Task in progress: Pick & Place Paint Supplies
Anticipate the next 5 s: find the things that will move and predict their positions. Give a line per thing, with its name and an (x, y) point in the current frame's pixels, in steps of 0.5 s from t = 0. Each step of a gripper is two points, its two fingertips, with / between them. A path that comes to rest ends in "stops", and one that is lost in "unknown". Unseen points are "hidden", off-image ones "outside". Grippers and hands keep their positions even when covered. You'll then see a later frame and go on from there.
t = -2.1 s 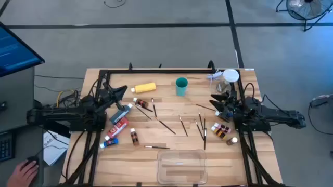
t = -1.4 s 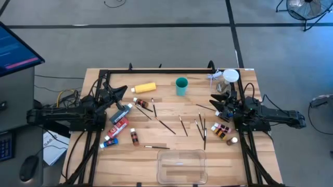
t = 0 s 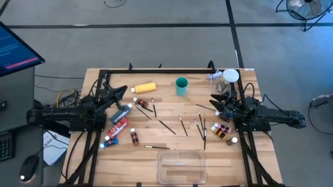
robot's left gripper: (128, 87)/(128, 87) (128, 87)/(128, 87) (128, 87)/(128, 87) (127, 86)/(127, 86) (116, 79)/(116, 79) (113, 77)/(113, 77) (133, 80)/(133, 80) (127, 63)/(127, 63) stops
robot's right gripper: (209, 100)/(211, 95) (209, 100)/(211, 95) (209, 100)/(211, 95) (209, 100)/(211, 95) (209, 100)/(211, 95) (209, 100)/(211, 95) (209, 100)/(211, 95) (216, 91)/(215, 89) (238, 78)/(234, 76) (242, 75)/(237, 73) (241, 76)/(235, 74)

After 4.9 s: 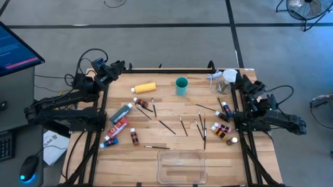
robot's left gripper: (125, 62)/(125, 62) (131, 64)/(131, 64) (133, 64)/(133, 64) (133, 65)/(133, 65) (134, 70)/(134, 70) (121, 61)/(121, 61) (124, 72)/(124, 72) (136, 78)/(136, 78) (153, 89)/(153, 89) (153, 93)/(153, 93) (153, 94)/(153, 94)
robot's right gripper: (243, 75)/(237, 73) (235, 78)/(229, 77) (217, 76)/(215, 75) (207, 67)/(207, 68) (208, 63)/(205, 64) (207, 65)/(204, 66) (207, 72)/(202, 72) (202, 104)/(197, 105) (220, 136)/(213, 136) (223, 146)/(225, 145) (232, 153)/(232, 153)

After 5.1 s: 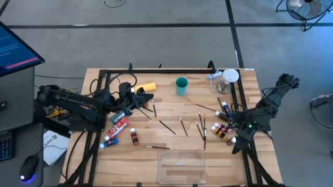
robot's right gripper: (233, 154)/(234, 155) (227, 141)/(226, 141) (235, 138)/(235, 133) (236, 138)/(237, 134) (228, 150)/(229, 145) (227, 159)/(226, 154) (242, 149)/(241, 143) (238, 145)/(239, 136) (237, 143)/(242, 134) (235, 148)/(238, 139) (236, 147)/(238, 137)

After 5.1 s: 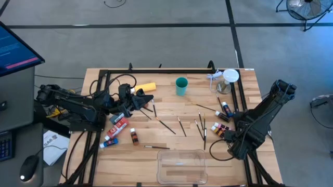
robot's right gripper: (236, 147)/(238, 137) (235, 145)/(237, 135) (231, 150)/(234, 140) (231, 139)/(237, 131) (228, 136)/(235, 129) (230, 144)/(237, 138) (229, 145)/(236, 139) (229, 144)/(235, 139) (230, 144)/(234, 140) (232, 145)/(235, 142) (229, 148)/(231, 145)

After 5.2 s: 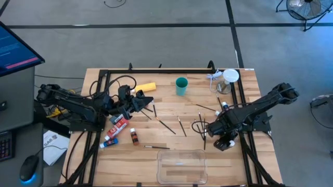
brown paint bottle with white cap: (229, 144) (208, 139) (189, 146) (175, 165) (169, 159) (169, 158) hidden hidden hidden hidden hidden
robot's left gripper: (153, 99)/(153, 99) (153, 100)/(153, 100) (152, 105)/(152, 105) (143, 131)/(143, 131) (133, 146)/(133, 146) (131, 147)/(131, 147) stops
robot's right gripper: (226, 147)/(229, 144) (211, 139)/(214, 136) (191, 140)/(192, 137) (178, 167)/(179, 163) (171, 163)/(173, 157) (171, 161)/(173, 156) (170, 159)/(172, 154) (170, 155)/(172, 150) (172, 153)/(174, 148) stops

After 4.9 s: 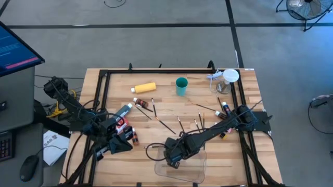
robot's left gripper: (131, 149)/(131, 149) (130, 149)/(130, 150) (130, 150)/(130, 150) (129, 152)/(129, 152) (129, 152)/(128, 152) (127, 153)/(127, 153) (128, 155)/(128, 156) stops
robot's right gripper: (173, 153)/(175, 148) (175, 161)/(178, 156) (175, 159)/(178, 155) (172, 161)/(174, 155) (168, 161)/(171, 153) (168, 159)/(169, 156) (172, 160)/(172, 160) (171, 158)/(171, 158) (167, 154)/(167, 154) (175, 152)/(175, 152) (182, 152)/(182, 152)

